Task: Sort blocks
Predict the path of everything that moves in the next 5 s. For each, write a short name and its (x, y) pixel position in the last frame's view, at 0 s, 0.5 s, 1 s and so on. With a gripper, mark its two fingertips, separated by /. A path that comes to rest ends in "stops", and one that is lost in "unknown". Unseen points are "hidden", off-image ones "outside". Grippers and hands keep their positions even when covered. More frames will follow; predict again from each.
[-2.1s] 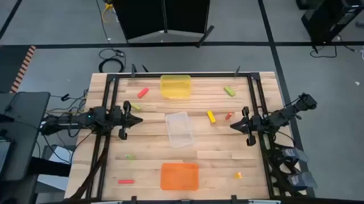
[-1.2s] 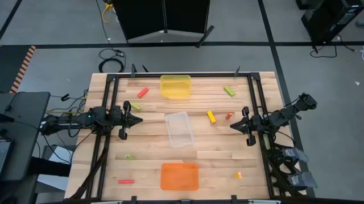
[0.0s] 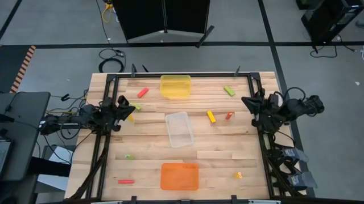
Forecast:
red block: (229, 116) (229, 116) (229, 116) hidden hidden hidden hidden hidden hidden (202, 135) (193, 168)
robot's left gripper: (136, 108)/(135, 108) (141, 104)/(141, 104) (144, 101)/(145, 103) (145, 102)/(145, 105) stops
robot's right gripper: (240, 99)/(241, 98) (232, 107)/(232, 106) (227, 116)/(229, 109) (224, 114)/(233, 106) (225, 114)/(235, 109) (224, 117)/(233, 112) (225, 117)/(231, 114) (226, 116)/(230, 115) (218, 115)/(221, 112) (199, 137)/(199, 133) (194, 171)/(192, 166)

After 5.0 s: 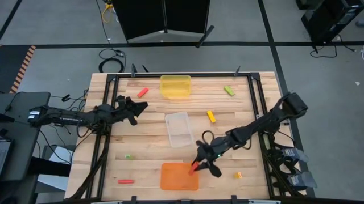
red block: (193, 168) (185, 176) (180, 177) stops
robot's left gripper: (147, 103)/(148, 105) (147, 103)/(148, 105) (148, 101)/(149, 104) (135, 105)/(140, 111) (127, 109)/(133, 115) (125, 111)/(131, 117) (127, 114)/(132, 120) (131, 117)/(132, 118) (147, 102)/(148, 104) (165, 83)/(167, 84) (166, 81)/(172, 85)
robot's right gripper: (194, 171)/(192, 166) (193, 179)/(188, 169) (195, 149)/(193, 139) (208, 132)/(207, 122) (208, 133)/(207, 123) (209, 134)/(207, 125) (209, 134)/(207, 125) (209, 134)/(207, 125) (208, 132)/(207, 124) (207, 128)/(206, 120) (208, 108)/(211, 101)

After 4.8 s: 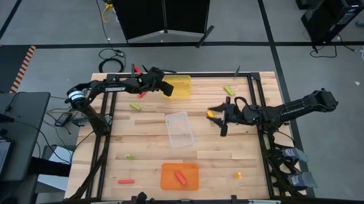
green block: (229, 91) (229, 91) (229, 91) (229, 91) (225, 92) (221, 93) (213, 99) (190, 121) (179, 132) stops
robot's left gripper: (166, 83)/(169, 84) (165, 78)/(171, 83) (158, 90)/(163, 95) (149, 104)/(154, 110) (147, 111)/(152, 117) (149, 113)/(154, 119) (150, 106)/(156, 111) (142, 92)/(148, 96) (139, 88)/(146, 92) (139, 89)/(146, 93) (139, 90)/(145, 96)
robot's right gripper: (206, 116)/(208, 109) (217, 100)/(223, 96) (226, 96)/(233, 93) (226, 96)/(234, 92) (225, 97)/(232, 94) (226, 98)/(229, 96) (210, 101)/(212, 98) (190, 125)/(191, 121) (182, 131)/(184, 126) (186, 136)/(186, 127) (188, 138)/(188, 128)

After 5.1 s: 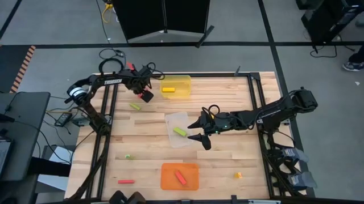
red block: (143, 92) (145, 92) (145, 90) (154, 111) (168, 151) (172, 171) (171, 173) stops
yellow block: (211, 116) (211, 116) hidden (211, 116) (211, 116) (211, 116) (211, 116) hidden hidden hidden (191, 96)
robot's left gripper: (139, 91)/(145, 96) (141, 95)/(145, 99) (140, 94)/(142, 96) (154, 105)/(155, 107) (169, 155)/(167, 159) (170, 171)/(168, 174) (171, 157)/(167, 170) (158, 136)/(157, 146) (148, 128)/(148, 137) (148, 126)/(149, 136) (148, 125)/(149, 134)
robot's right gripper: (188, 138)/(188, 128) (188, 138)/(188, 128) (188, 137)/(188, 128) (191, 129)/(190, 119) (200, 112)/(201, 101) (202, 112)/(202, 101) (203, 113)/(205, 104) (207, 119)/(213, 111) (209, 120)/(216, 113) (210, 119)/(212, 116) (193, 105)/(195, 102)

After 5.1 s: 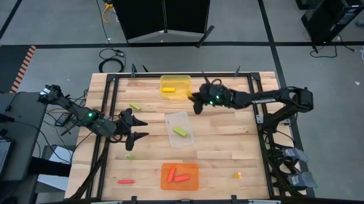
yellow block: (191, 96) (178, 84) (182, 83) stops
green block: (129, 157) (129, 157) (129, 157) (129, 157) hidden hidden hidden hidden hidden hidden (177, 127)
robot's left gripper: (148, 124)/(149, 134) (148, 124)/(149, 133) (148, 124)/(149, 133) (145, 141)/(146, 150) (131, 149)/(133, 160) (127, 150)/(131, 162) (127, 151)/(130, 162) (129, 152)/(132, 158) (130, 156)/(131, 159) (151, 141)/(152, 143) (178, 126)/(179, 128)
robot's right gripper: (189, 98)/(190, 95) (176, 84)/(178, 81) (175, 80)/(181, 73) (193, 93)/(197, 86) (201, 102)/(205, 95) (201, 101)/(205, 95) (200, 101)/(204, 94) stops

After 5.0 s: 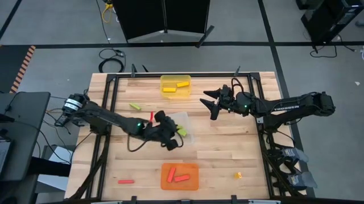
green block: (180, 131) (179, 135) (179, 139) stops
robot's left gripper: (178, 126)/(179, 128) (176, 117)/(181, 127) (157, 116)/(163, 125) (148, 117)/(155, 125) (146, 105)/(153, 112) (151, 102)/(158, 109) (154, 102)/(161, 109) (161, 105)/(167, 112) (163, 110)/(169, 117) stops
robot's right gripper: (200, 99)/(204, 92) (199, 115)/(201, 106) (205, 135)/(205, 125) (225, 157)/(223, 147) (240, 170)/(239, 161) (239, 167)/(240, 159) (238, 168)/(236, 158) (240, 175)/(238, 163) (248, 183)/(244, 168) (238, 179)/(235, 166) (238, 182)/(233, 168)

